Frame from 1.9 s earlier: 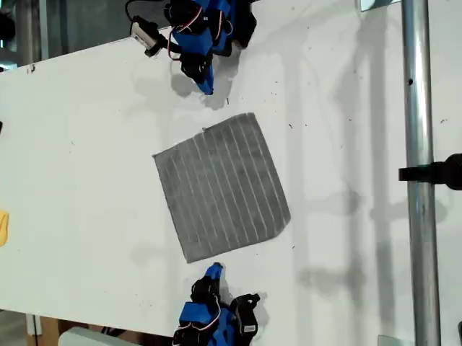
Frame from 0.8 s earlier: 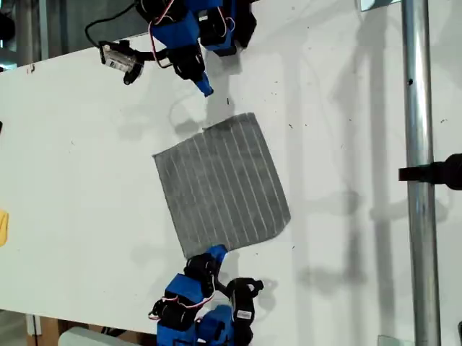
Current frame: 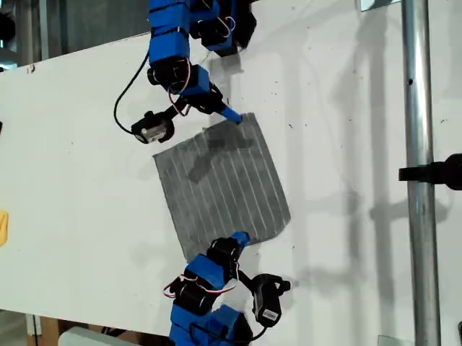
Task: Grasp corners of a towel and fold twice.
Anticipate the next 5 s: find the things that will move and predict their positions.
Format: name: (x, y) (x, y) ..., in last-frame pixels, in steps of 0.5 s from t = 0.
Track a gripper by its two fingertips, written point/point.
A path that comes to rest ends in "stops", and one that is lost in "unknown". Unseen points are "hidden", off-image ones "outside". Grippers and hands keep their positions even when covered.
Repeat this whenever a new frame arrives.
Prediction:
gray striped towel: (222, 187) (221, 187) (221, 187) (221, 187) (221, 187) (221, 187) (221, 187) (221, 187) (237, 186) (238, 186) (218, 190)
robot's left gripper: (246, 235)/(246, 234) (246, 236)/(246, 235) (250, 237)/(250, 237) (249, 246)/(249, 245) (250, 236)/(257, 219) (262, 221)/(272, 204) (274, 224)/(282, 205) (280, 217)/(280, 216) (289, 221)/(289, 221) (262, 230)/(262, 229) (203, 236)/(203, 236)
robot's right gripper: (219, 101)/(203, 84) (230, 109)/(217, 93) (238, 119)/(232, 112) (239, 121)/(238, 121) (239, 122)/(239, 122) (239, 122)/(239, 122) (239, 122)/(239, 122) (239, 122)/(239, 122) (257, 120)/(257, 120) (230, 136)/(229, 135) (169, 146)/(168, 146)

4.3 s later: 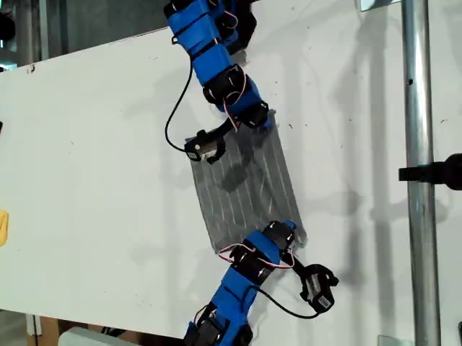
gray striped towel: (247, 185) (227, 189) (208, 193) (207, 193) (208, 192) (205, 186) (201, 179) stops
robot's left gripper: (290, 228)/(291, 227) (225, 232)/(225, 232) (203, 242)/(203, 242) (220, 239)/(220, 239) (232, 239)/(232, 239) (230, 249)/(232, 229) (224, 275)/(221, 253) (235, 274)/(232, 266) (240, 268)/(240, 268) stops
robot's right gripper: (262, 125)/(262, 124) (191, 140)/(191, 140) (174, 145)/(174, 145) (193, 138)/(193, 138) (197, 131)/(197, 131) (189, 122)/(189, 122) (177, 113)/(169, 93) (168, 82)/(171, 59) (168, 85)/(170, 58) (172, 104)/(166, 77) (183, 120)/(174, 96)

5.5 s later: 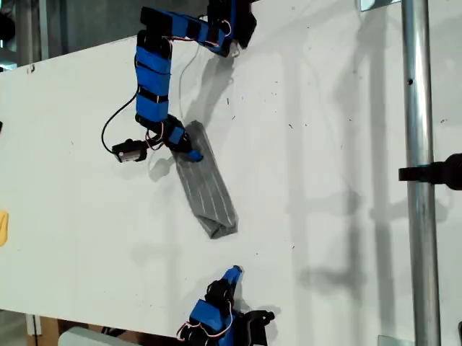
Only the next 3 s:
gray striped towel: (203, 180) (210, 149) (222, 131) (225, 146) (225, 150) stops
robot's right gripper: (194, 144)/(187, 129) (195, 116)/(195, 115) (208, 110)/(207, 109) (221, 127)/(212, 112) (164, 125)/(163, 110) (189, 94)/(189, 93) (210, 93)/(212, 90)

